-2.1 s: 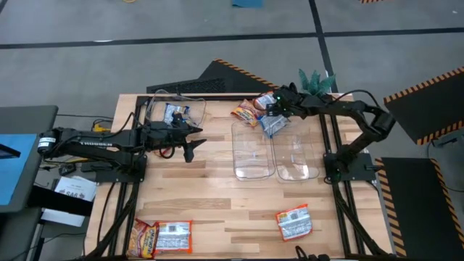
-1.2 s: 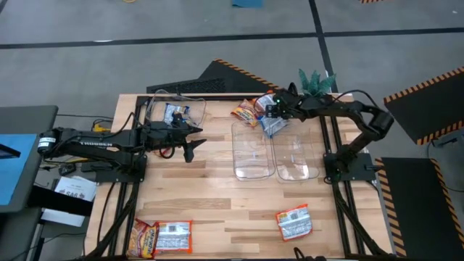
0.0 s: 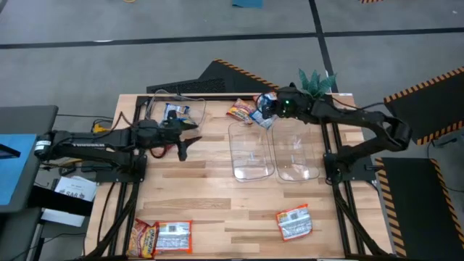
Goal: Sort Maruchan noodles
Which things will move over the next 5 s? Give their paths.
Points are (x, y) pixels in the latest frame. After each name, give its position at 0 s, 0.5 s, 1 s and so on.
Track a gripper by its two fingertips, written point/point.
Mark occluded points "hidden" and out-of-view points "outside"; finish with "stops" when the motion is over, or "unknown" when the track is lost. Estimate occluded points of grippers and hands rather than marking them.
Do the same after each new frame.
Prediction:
blue noodle packet: (263, 115) (238, 109) (201, 99) (193, 106) stops
robot's left gripper: (198, 126)/(201, 136) (176, 115)/(181, 125) (176, 118)/(180, 128) (177, 119)/(180, 129) (177, 119)/(180, 129) (178, 123)/(181, 133) (180, 125)/(182, 136) (195, 132)/(196, 142) (195, 132)/(196, 142) (195, 134)/(196, 144) (195, 153)/(193, 162)
robot's right gripper: (266, 103)/(266, 103) (241, 98)/(241, 98) (203, 90)/(203, 90) (192, 97)/(194, 96) (202, 97)/(208, 90) (226, 108)/(231, 99) (256, 124)/(262, 117) (261, 131)/(265, 123) stops

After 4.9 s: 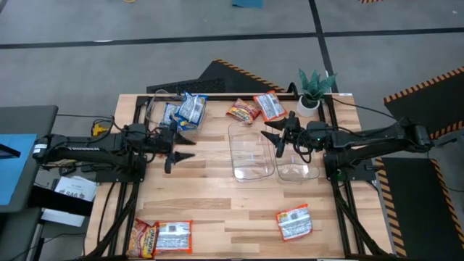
orange and white noodle packet: (173, 236) (173, 236) (173, 236) (173, 236) (173, 236) (177, 224) (184, 204) (191, 184) (191, 184) (191, 182) (192, 178)
robot's left gripper: (196, 145)/(195, 155) (190, 191)/(184, 202) (177, 227)/(171, 237) (176, 240)/(175, 243) (174, 241)/(174, 241) (185, 221)/(185, 221) (193, 186)/(193, 186) (189, 188)/(189, 192) (183, 182)/(181, 196) (187, 179)/(185, 194) (188, 179)/(188, 181)

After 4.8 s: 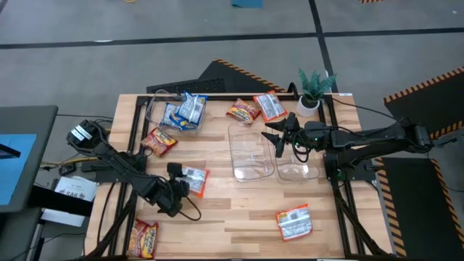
orange and white noodle packet: (191, 180) (193, 175) (192, 169) (191, 174) (194, 183) (194, 183) (195, 183) (198, 180) (206, 169) (235, 153) (247, 150)
robot's left gripper: (188, 176)/(186, 188) (190, 179)/(190, 179) (191, 169)/(191, 169) (195, 165)/(195, 165) (192, 176)/(192, 181) (189, 171)/(192, 183) (188, 175)/(192, 184) (190, 179)/(190, 179) (202, 163)/(202, 163) (233, 145)/(233, 145) (247, 135)/(249, 142)

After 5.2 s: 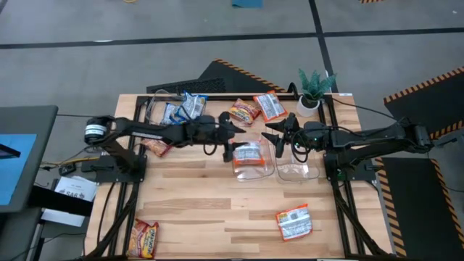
orange and white noodle packet: (269, 105) (269, 105) (269, 105) (269, 105) (269, 106) (270, 107) (272, 107) (270, 105) (256, 118) (247, 141) (249, 164)
robot's left gripper: (246, 132)/(247, 142) (219, 137)/(219, 148) (195, 141)/(195, 152) (190, 136)/(190, 147) (191, 138)/(191, 149) stops
robot's right gripper: (261, 133)/(265, 125) (261, 134)/(265, 125) (261, 133)/(265, 125) (259, 120)/(265, 115) (256, 100)/(265, 97) (261, 104)/(269, 102) (262, 108)/(270, 107) (268, 106)/(268, 106) (261, 98)/(261, 98) (248, 145)/(248, 145) (250, 167)/(251, 165)

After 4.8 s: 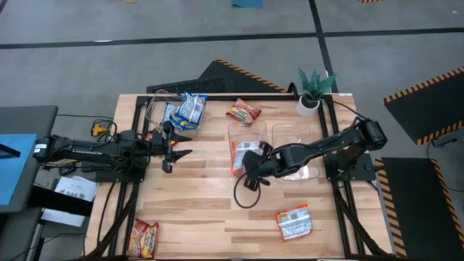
orange and white noodle packet: (294, 223) (294, 223) (294, 223) (294, 223) (294, 223) (294, 223) (296, 223) (296, 222) (292, 221) (275, 220) (268, 219)
robot's right gripper: (246, 165)/(247, 163) (253, 165)/(254, 162) (274, 149)/(275, 147) (287, 148)/(287, 148) (262, 183)/(263, 179) (278, 207)/(280, 196) (288, 226)/(291, 215) (285, 221)/(288, 212) (283, 214)/(283, 214) (264, 217)/(264, 217) (257, 214)/(256, 210)

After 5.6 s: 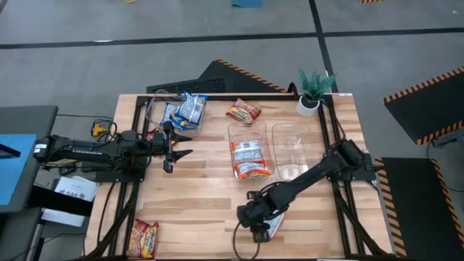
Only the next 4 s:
orange and white noodle packet: (268, 220) (273, 220) (273, 218) (260, 212) (255, 185) (250, 159) (246, 138) stops
robot's right gripper: (253, 228)/(252, 216) (261, 225)/(259, 214) (257, 215)/(257, 214) (247, 208)/(247, 208) (237, 161)/(237, 161) (246, 130)/(246, 129) (244, 137)/(245, 132) (254, 141)/(257, 129) (254, 147)/(258, 135)

